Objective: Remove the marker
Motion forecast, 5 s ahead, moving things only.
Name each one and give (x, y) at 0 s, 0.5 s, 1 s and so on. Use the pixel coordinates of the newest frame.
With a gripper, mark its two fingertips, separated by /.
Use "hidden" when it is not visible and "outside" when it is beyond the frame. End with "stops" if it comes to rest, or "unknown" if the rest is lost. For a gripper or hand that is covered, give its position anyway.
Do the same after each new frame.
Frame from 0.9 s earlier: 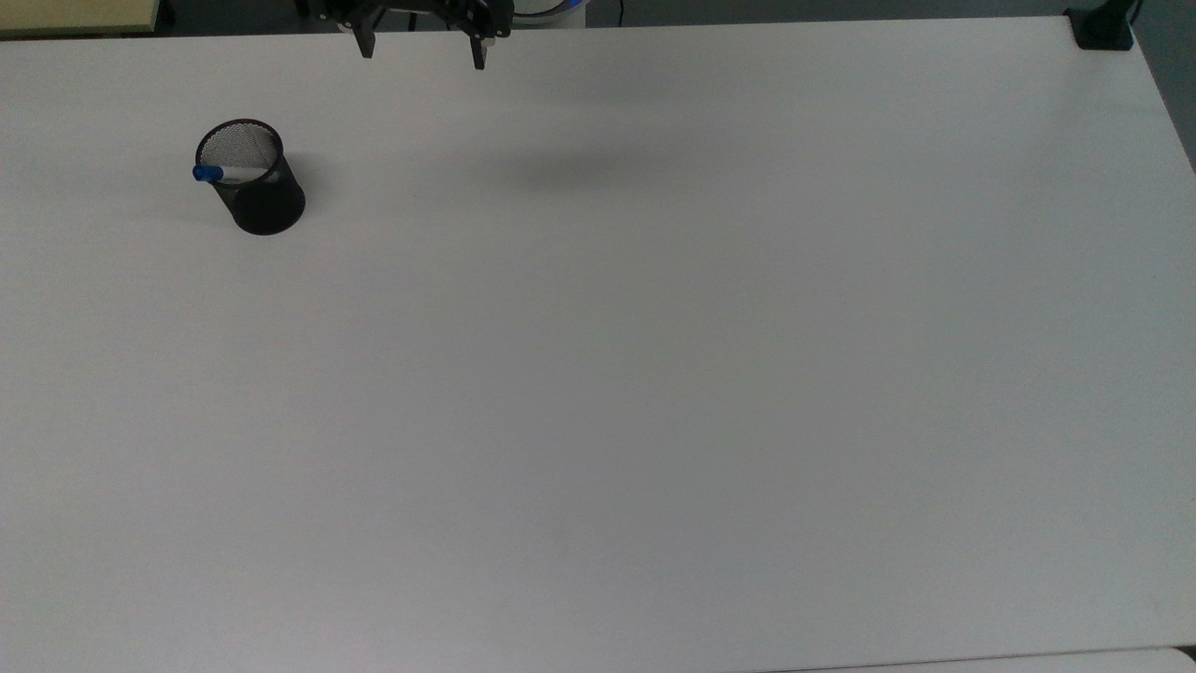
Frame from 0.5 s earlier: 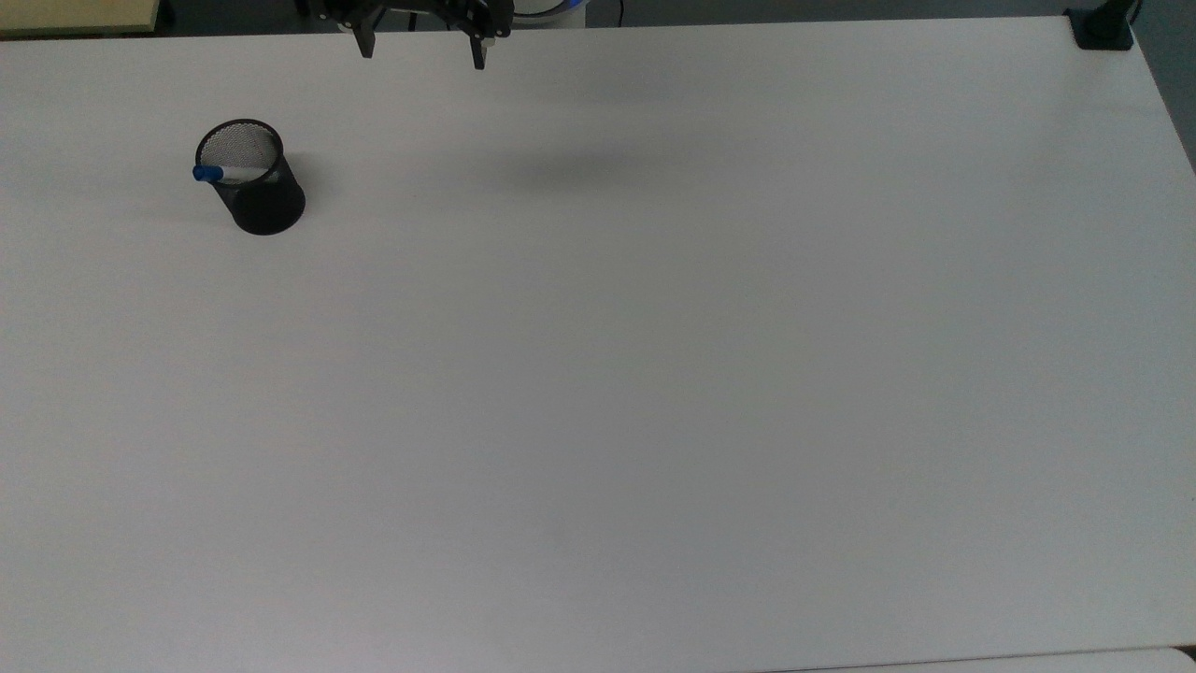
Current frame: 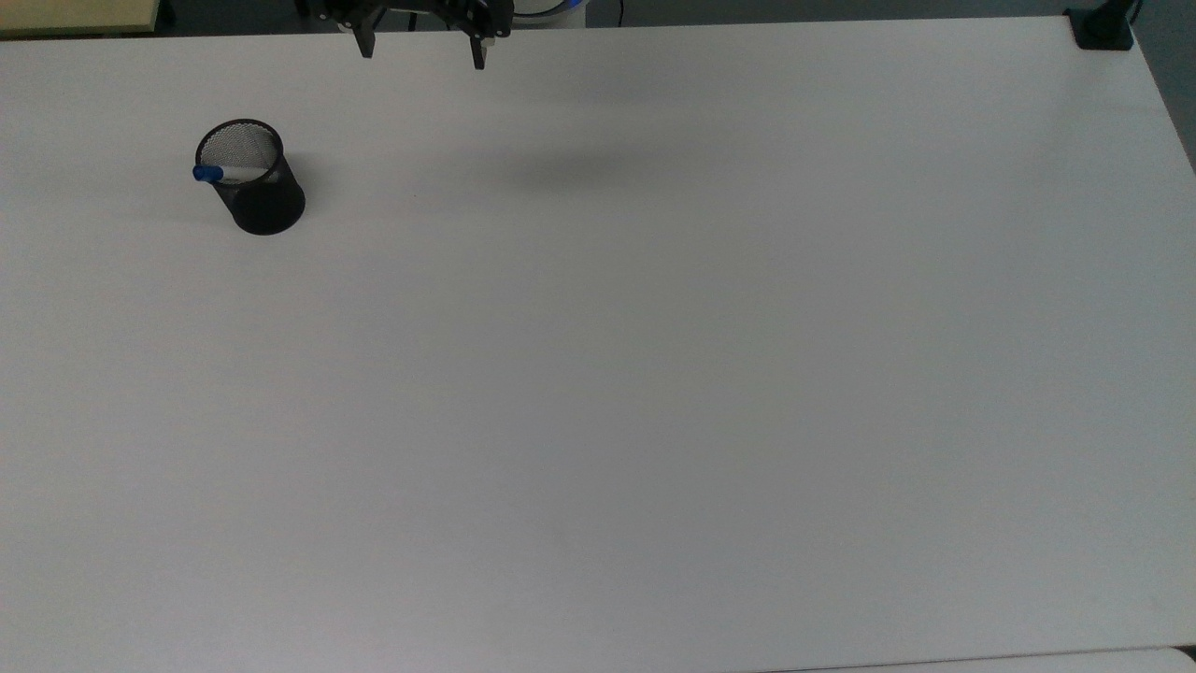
gripper: (374, 51)/(476, 62) (373, 51)/(475, 62) (345, 48)/(447, 60) (241, 43)/(342, 52) (193, 84)/(285, 98) (161, 127)/(244, 142) (151, 153)/(227, 169) (192, 168)/(241, 176) (201, 180)/(233, 184) (194, 182)/(219, 186) (192, 180)/(210, 183)

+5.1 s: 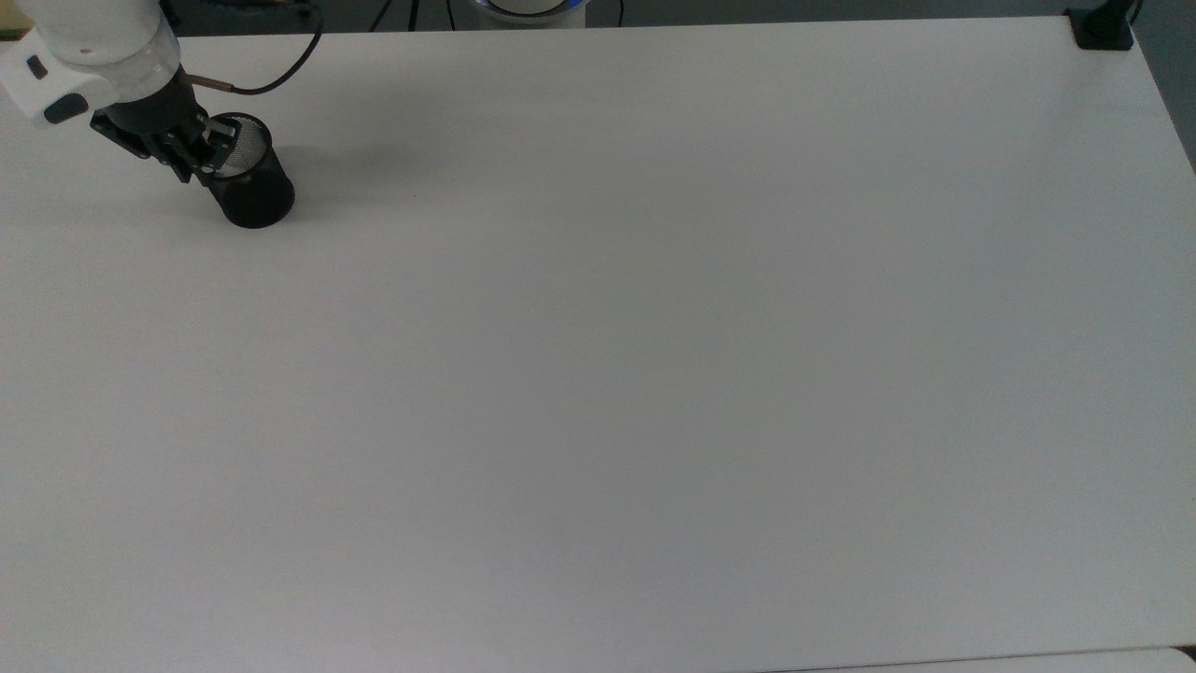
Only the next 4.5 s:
white marker with blue cap: (226, 170) (203, 151) (185, 111) (314, 132) (453, 177) (512, 221) (529, 249) (543, 252) (534, 252) (531, 252)
gripper: (190, 178)/(207, 181) (168, 155)/(185, 157) (131, 98)/(150, 101) (273, 121)/(292, 121) (459, 190)/(476, 190) (503, 225)/(519, 225) (499, 262)/(531, 263) (488, 255)/(533, 258) (428, 143)/(524, 150) (400, 89)/(500, 98)

